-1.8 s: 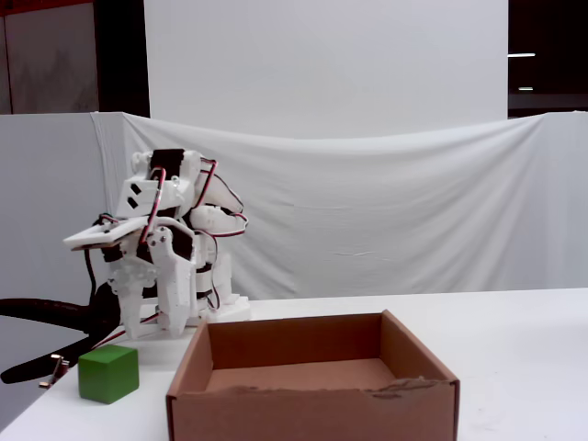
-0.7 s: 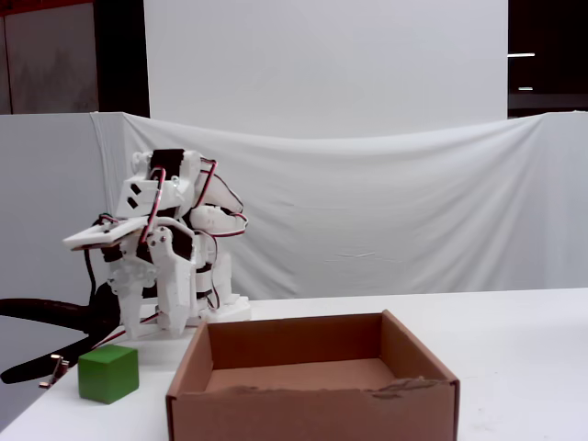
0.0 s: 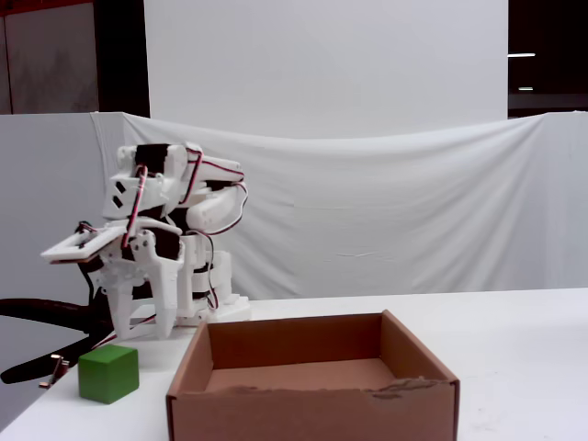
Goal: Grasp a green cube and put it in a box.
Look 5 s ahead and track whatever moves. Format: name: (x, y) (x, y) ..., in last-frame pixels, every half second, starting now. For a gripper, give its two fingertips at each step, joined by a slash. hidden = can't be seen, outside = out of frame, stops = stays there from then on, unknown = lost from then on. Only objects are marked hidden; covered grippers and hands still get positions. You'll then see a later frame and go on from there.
green cube: (108, 374) (108, 374) (108, 374) (108, 374) (108, 374) (108, 374) (108, 374) (109, 374) (109, 372) (109, 360) (125, 340)
gripper: (120, 366)/(134, 368) (86, 356)/(102, 358) (62, 370)/(80, 374) (57, 390)/(78, 395) (51, 396)/(74, 401) (62, 406)/(86, 412) (64, 415)/(83, 420) (70, 418)/(86, 422) (75, 417)/(84, 420) (76, 417)/(82, 418) (72, 385)/(80, 386)

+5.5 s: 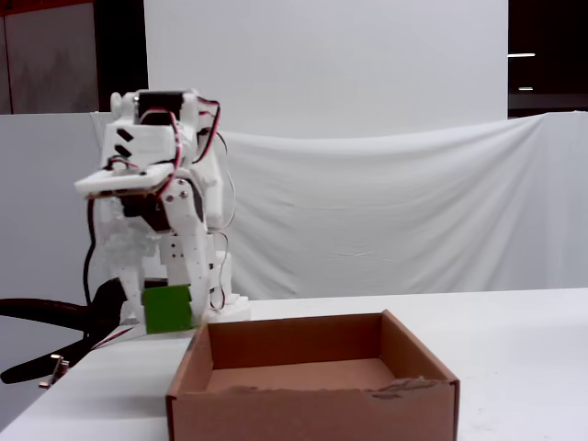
green cube: (168, 309) (226, 293) (254, 327) (256, 340) (259, 353) (261, 361) stops
gripper: (145, 346)/(158, 344) (225, 320)/(239, 318) (260, 358)/(274, 355) (277, 396)/(290, 392) (272, 406)/(285, 402) (272, 397)/(305, 388) (213, 319)/(251, 312) (124, 318)/(146, 316) (131, 347)/(150, 346) (134, 368)/(151, 369) (136, 368)/(152, 369)

